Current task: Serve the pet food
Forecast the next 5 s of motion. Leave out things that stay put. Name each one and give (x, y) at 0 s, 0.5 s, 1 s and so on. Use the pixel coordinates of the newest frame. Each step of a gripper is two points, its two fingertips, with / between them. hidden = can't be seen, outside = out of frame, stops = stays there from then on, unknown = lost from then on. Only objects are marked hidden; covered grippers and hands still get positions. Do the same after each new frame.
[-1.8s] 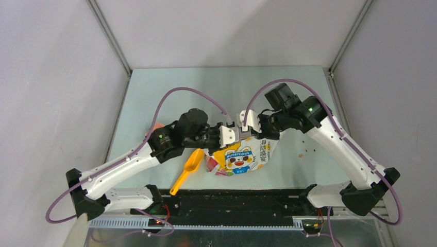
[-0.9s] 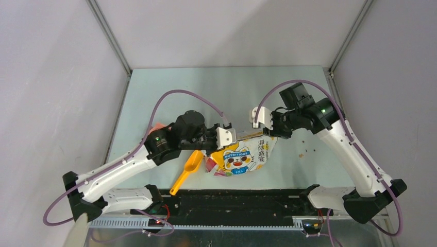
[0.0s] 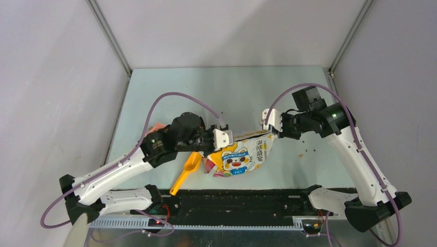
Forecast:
robot's left gripper: (230, 145)/(230, 145) (229, 145)/(229, 145) (228, 146)/(228, 146) (227, 147)/(227, 147) (233, 142)/(234, 156) (234, 146)/(234, 149) (233, 148)/(233, 148) (232, 152)/(232, 152) stops
robot's right gripper: (278, 133)/(278, 132) (272, 133)/(272, 132) (264, 140)/(263, 133) (260, 143)/(258, 133) (259, 146)/(257, 136) (268, 138)/(267, 129) (268, 136)/(268, 136) (268, 142)/(267, 139) (254, 147)/(253, 143) (257, 145)/(257, 143) (266, 143)/(266, 142)

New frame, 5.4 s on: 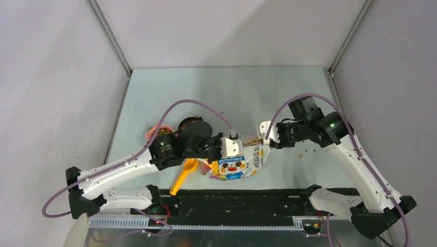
robot's left gripper: (232, 151)/(232, 151) (231, 151)/(231, 151) (232, 152)/(232, 152) (231, 152)/(231, 152) (232, 152)/(232, 152) (231, 152)/(231, 152) (225, 150)/(225, 150) (217, 152)/(217, 152) (210, 153)/(210, 153) (200, 145)/(213, 162) (192, 139)/(207, 158)
robot's right gripper: (270, 144)/(269, 138) (273, 143)/(272, 139) (262, 150)/(260, 143) (255, 145)/(255, 145) (254, 149)/(252, 141) (251, 145)/(251, 145) (252, 144)/(252, 144) (252, 143)/(252, 143) (253, 142)/(253, 142) (255, 145)/(253, 138) (258, 153)/(254, 128)

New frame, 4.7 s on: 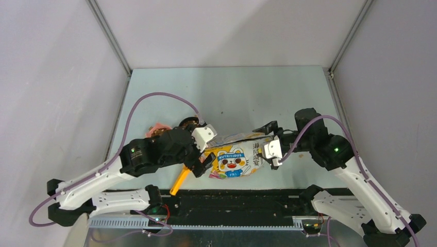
robot's left gripper: (198, 145)/(211, 163) (187, 137)/(202, 155) (204, 150)/(215, 164) (211, 159)/(211, 159) (206, 150)/(215, 164) (203, 138)/(215, 157) (207, 130)/(218, 150) (219, 150)/(219, 150) (216, 150)/(216, 150) (214, 147)/(214, 147) (211, 148)/(211, 148)
robot's right gripper: (257, 153)/(253, 131) (259, 152)/(257, 127) (243, 157)/(238, 135) (233, 156)/(229, 140) (230, 145)/(230, 145) (229, 139)/(229, 139) (228, 144)/(228, 144) (227, 145)/(227, 145) (245, 137)/(252, 122) (264, 135)/(267, 122) (266, 142)/(270, 125)

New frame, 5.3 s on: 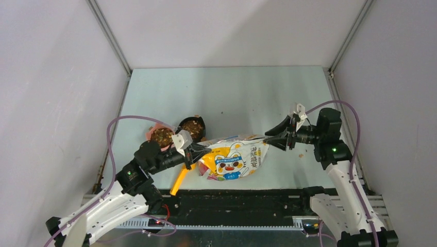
robot's left gripper: (211, 148)/(211, 148) (208, 147)/(208, 147) (209, 148)/(209, 148) (208, 149)/(208, 149) (211, 151)/(211, 151) (209, 146)/(214, 166) (234, 127)/(233, 152) (228, 149)/(223, 160) (222, 153)/(222, 153) (216, 153)/(216, 153) (215, 153)/(215, 153)
robot's right gripper: (264, 139)/(265, 134) (265, 135)/(265, 135) (259, 137)/(259, 137) (257, 140)/(258, 136) (253, 148)/(254, 140) (260, 144)/(260, 144) (259, 143)/(259, 143) (258, 139)/(258, 139) (258, 159)/(259, 146) (262, 147)/(263, 141) (262, 148)/(262, 144)

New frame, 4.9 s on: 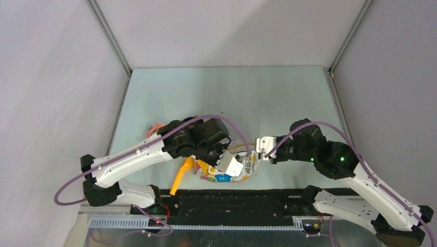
robot's left gripper: (215, 153)/(215, 153) (213, 154)/(213, 154) (213, 155)/(213, 155) (214, 155)/(214, 155) (214, 153)/(214, 153) (222, 143)/(222, 143) (223, 144)/(223, 144) stops
robot's right gripper: (262, 147)/(262, 145) (255, 149)/(255, 149) (255, 157)/(253, 145) (259, 150)/(259, 142) (262, 145)/(262, 145) (267, 125)/(267, 125) (266, 132)/(266, 128) (263, 130)/(263, 130) (260, 137)/(259, 131) (258, 134)/(258, 133) (253, 137)/(252, 134)

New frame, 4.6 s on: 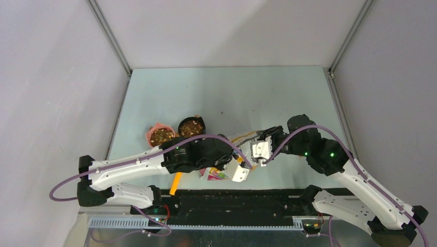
robot's left gripper: (224, 147)/(224, 147) (224, 147)/(224, 147) (224, 147)/(224, 147) (224, 148)/(224, 148) (224, 149)/(224, 149) (224, 148)/(224, 148) (224, 148)/(224, 148) (225, 146)/(224, 149) (216, 137)/(214, 147) (212, 142)/(212, 142) (211, 141)/(211, 141)
robot's right gripper: (257, 138)/(256, 133) (252, 136)/(252, 136) (251, 139)/(250, 133) (246, 138)/(246, 138) (245, 142)/(244, 136) (241, 141)/(241, 141) (237, 145)/(236, 141) (236, 143)/(236, 143) (239, 145)/(239, 145) (240, 139)/(240, 139) (237, 140)/(236, 135)

